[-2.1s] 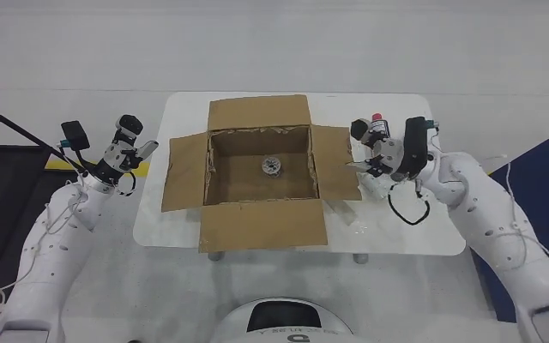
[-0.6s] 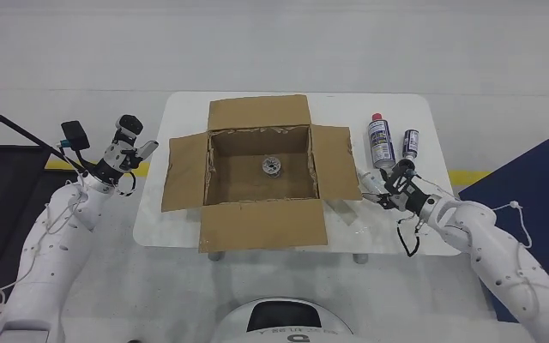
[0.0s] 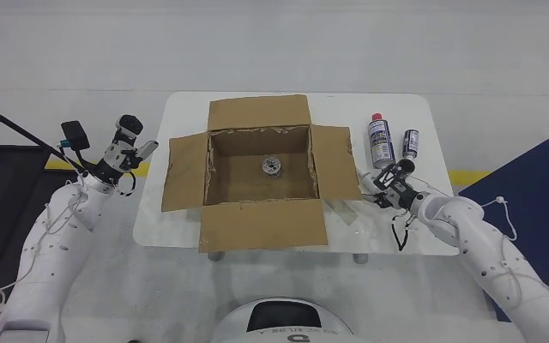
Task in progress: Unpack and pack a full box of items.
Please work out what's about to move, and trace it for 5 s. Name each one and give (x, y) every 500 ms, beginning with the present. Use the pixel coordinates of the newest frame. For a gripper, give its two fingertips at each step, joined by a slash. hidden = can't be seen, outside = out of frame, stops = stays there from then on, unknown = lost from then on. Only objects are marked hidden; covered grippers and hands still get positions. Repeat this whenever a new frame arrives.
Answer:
small white squeeze bottle: (372, 184) (372, 185) (372, 190) (390, 179) (405, 170) (392, 153) (300, 156) (261, 160) (260, 175) (264, 183) (264, 183)
robot's right gripper: (361, 196)/(385, 170) (366, 190)/(378, 178) (365, 193)/(374, 183) (387, 187)/(395, 179) (399, 177)/(407, 168) (385, 163)/(392, 152) (296, 163)/(301, 150) (266, 170)/(270, 158) (259, 184)/(265, 163) (257, 164)/(266, 133) (416, 120)/(442, 112)

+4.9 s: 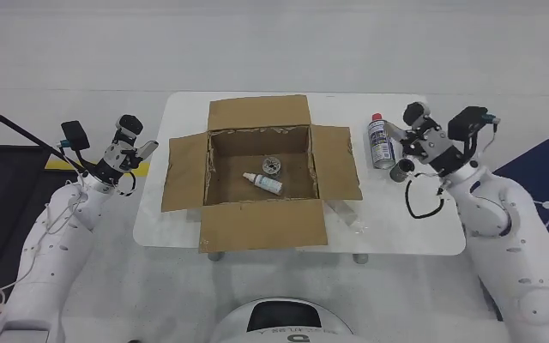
small blue spray can: (410, 145) (410, 145) (410, 145) (411, 145) (411, 144) (406, 138) (397, 127) (388, 116) (358, 123) (314, 143) (287, 163)
robot's right gripper: (382, 124)/(409, 104) (416, 132)/(455, 138) (403, 130)/(450, 136) (397, 133)/(440, 139) (402, 141)/(427, 144) (409, 136)/(420, 138) (401, 110)/(407, 112) (390, 116)/(395, 117) (341, 105)/(342, 103) (291, 129)/(296, 126) (275, 168)/(280, 161)

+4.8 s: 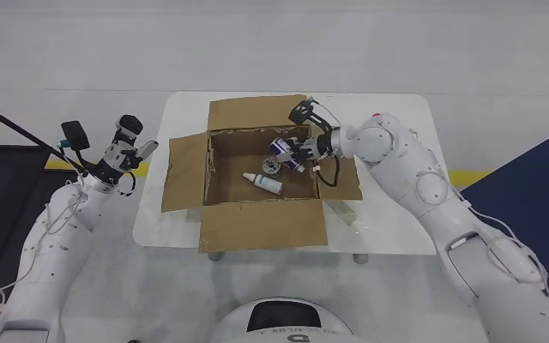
small blue spray can: (287, 155) (287, 174) (286, 193) hidden hidden hidden hidden hidden hidden hidden hidden
large WD-40 can with red cap: (381, 141) (381, 141) (381, 141) (381, 141) (381, 141) (381, 141) (381, 141) (381, 142) (380, 135) (377, 116) (373, 101)
robot's right gripper: (279, 154)/(285, 149) (273, 177)/(282, 163) (274, 164)/(290, 133) (359, 120)/(376, 106) (363, 117)/(383, 111) (369, 129)/(409, 129) (363, 140)/(405, 136) (364, 146)/(398, 141) (369, 142)/(393, 138) (366, 115)/(384, 116) (382, 92)/(393, 94)

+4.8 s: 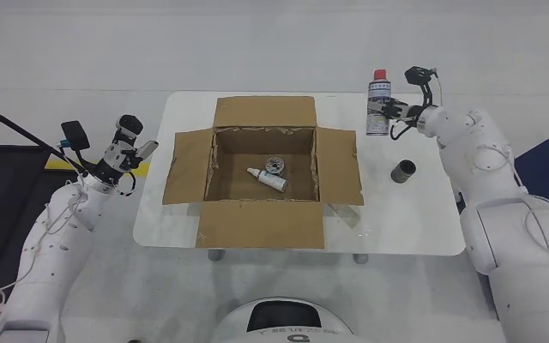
large WD-40 can with red cap: (378, 104) (365, 98) (353, 92) (327, 111) (294, 146) (266, 176) (265, 181) (263, 186) stops
robot's right gripper: (370, 103)/(384, 105) (390, 86)/(396, 85) (384, 82)/(386, 81) (292, 123)/(295, 112) (269, 168)/(275, 154) (261, 180)/(271, 154) (277, 127)/(283, 103) (322, 109)/(320, 92) (362, 122)/(374, 104) (410, 154)/(436, 146) (409, 162)/(421, 159)

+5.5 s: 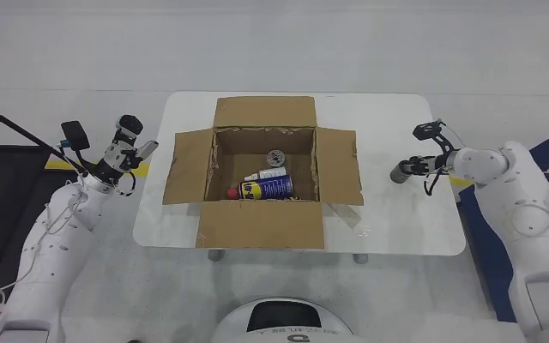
dark metal cylinder: (402, 171) (394, 162) (387, 124) (377, 116) (323, 122) (272, 137) (251, 151) (247, 160) (249, 160) (254, 159) (254, 159)
robot's right gripper: (403, 166)/(411, 164) (402, 156)/(403, 156) (393, 116)/(393, 116) (381, 107)/(381, 107) (329, 112)/(329, 112) (269, 133)/(270, 133) (254, 137)/(254, 136) (247, 148)/(247, 148) (246, 149)/(250, 142) (234, 117)/(243, 100) (278, 92)/(288, 69)

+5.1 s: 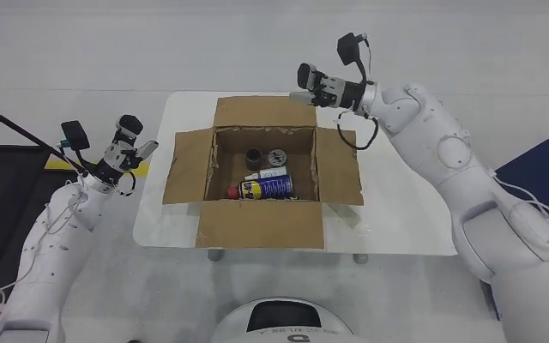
robot's left gripper: (134, 117)/(157, 144) (134, 117)/(157, 144) (132, 119)/(162, 146) (139, 147)/(179, 172) (148, 117)/(188, 152) (189, 115)/(218, 159) (199, 126)/(222, 170) (200, 124)/(223, 169) (177, 117)/(206, 159) (157, 117)/(190, 158) (156, 118)/(189, 157)
robot's right gripper: (288, 97)/(297, 72) (292, 107)/(297, 78) (373, 95)/(359, 94) (381, 104)/(370, 117) (381, 109)/(369, 128) (372, 109)/(360, 128) (378, 116)/(367, 138) (374, 113)/(344, 142) (320, 116)/(303, 149) (305, 123)/(298, 148) (360, 77)/(330, 110)

